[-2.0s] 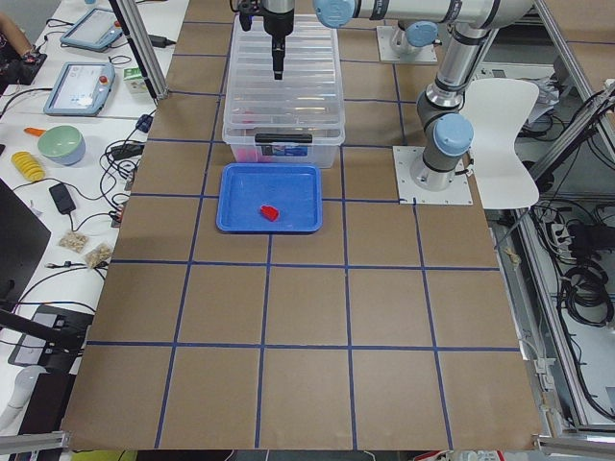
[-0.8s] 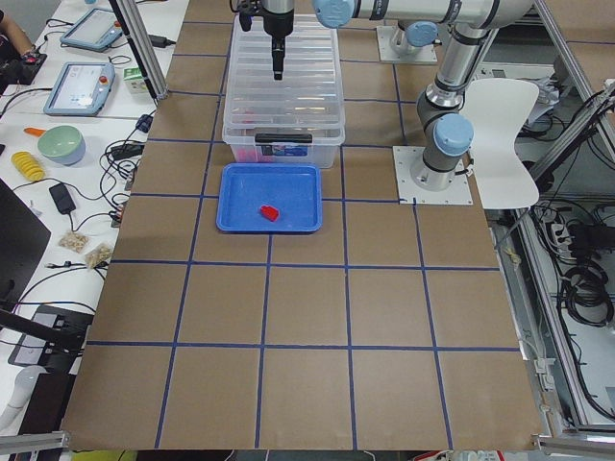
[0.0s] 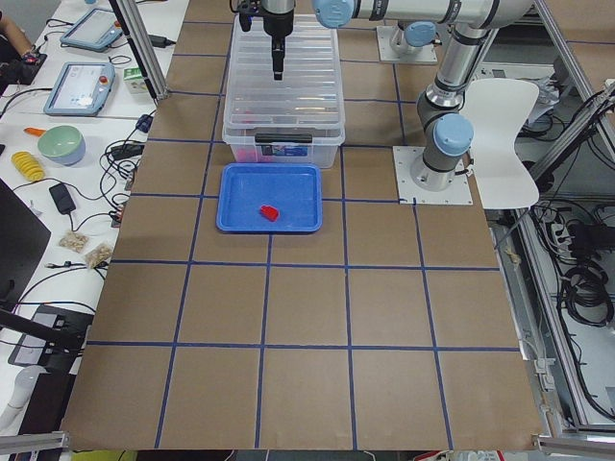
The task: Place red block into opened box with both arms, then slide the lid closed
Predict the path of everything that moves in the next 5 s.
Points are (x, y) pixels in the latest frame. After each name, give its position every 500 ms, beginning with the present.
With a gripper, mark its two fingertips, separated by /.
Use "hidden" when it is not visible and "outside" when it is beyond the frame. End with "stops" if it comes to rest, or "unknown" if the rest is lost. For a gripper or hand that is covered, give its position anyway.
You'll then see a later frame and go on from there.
clear ribbed plastic lid: (284, 70) (284, 70) (284, 70) (284, 67) (284, 63) (284, 53) (284, 49) (284, 45) (284, 41) stops
robot's left gripper: (279, 80)/(280, 59) (279, 80)/(280, 59) (279, 80)/(280, 59) (279, 80)/(280, 59) (279, 80)/(280, 59) (279, 80)/(280, 59) (279, 80)/(280, 59) (278, 80)/(279, 59) (279, 80)/(281, 60) (275, 86)/(281, 66) (269, 134)/(281, 113)
robot's right gripper: (298, 6)/outside (294, 14)/(297, 1) (294, 17)/(297, 5) (291, 17)/(294, 5) (290, 13)/(293, 1) (290, 6)/outside (290, 1)/outside outside stops

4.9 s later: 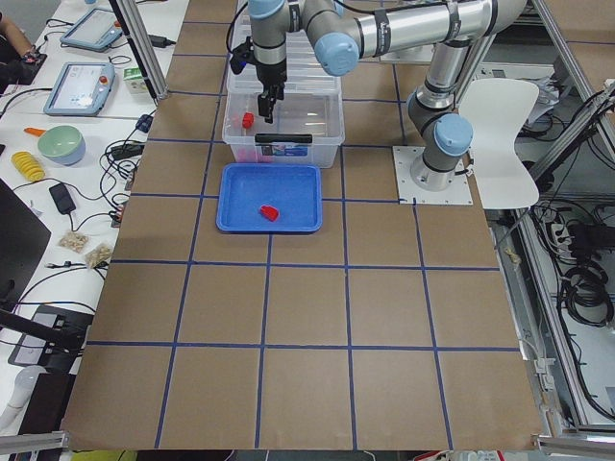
red block: (269, 212) (269, 212) (269, 212) (269, 212) (268, 212) (267, 204) (268, 168) (269, 133) (272, 116) (278, 123) (284, 131)
robot's left gripper: (270, 122)/(280, 100) (270, 184)/(285, 164) (269, 212)/(283, 192) (266, 220)/(279, 200) (268, 222)/(278, 205) (267, 216)/(271, 209) (259, 183)/(263, 175) (265, 119)/(267, 112) (281, 124)/(282, 116) (289, 131)/(290, 124) (293, 135)/(293, 128)

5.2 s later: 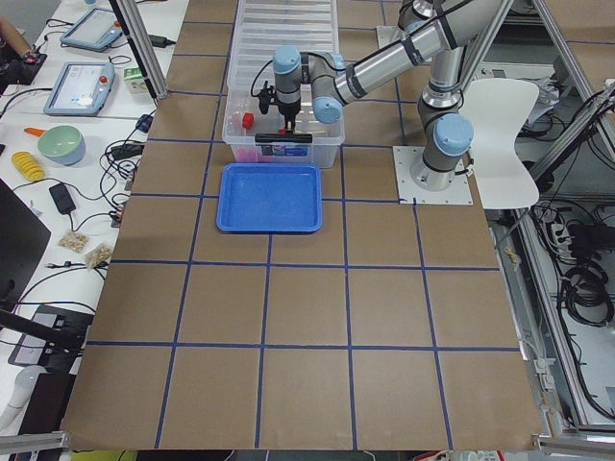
robot's left gripper: (293, 137)/(293, 130) (290, 141)/(292, 125) (277, 130)/(279, 111) (269, 97)/(271, 76) (275, 78)/(276, 57) (277, 75)/(279, 54) stops

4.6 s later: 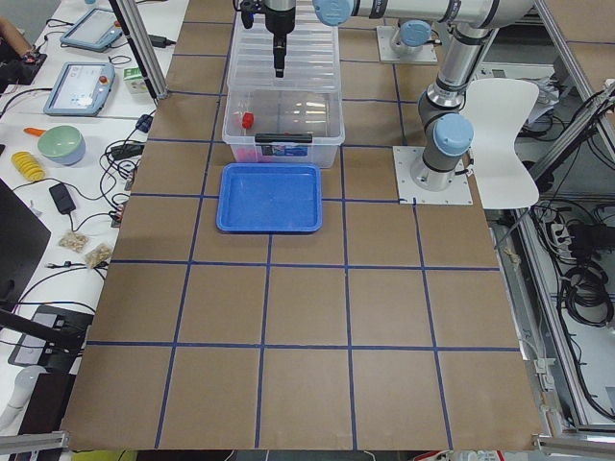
clear ribbed plastic lid: (284, 38) (284, 38) (284, 38) (284, 39) (284, 39) (284, 45) (284, 54) (284, 63) stops
robot's right gripper: outside outside outside outside outside outside (296, 5)/outside (294, 13)/(296, 1) (294, 15)/(296, 2) (292, 11)/outside outside

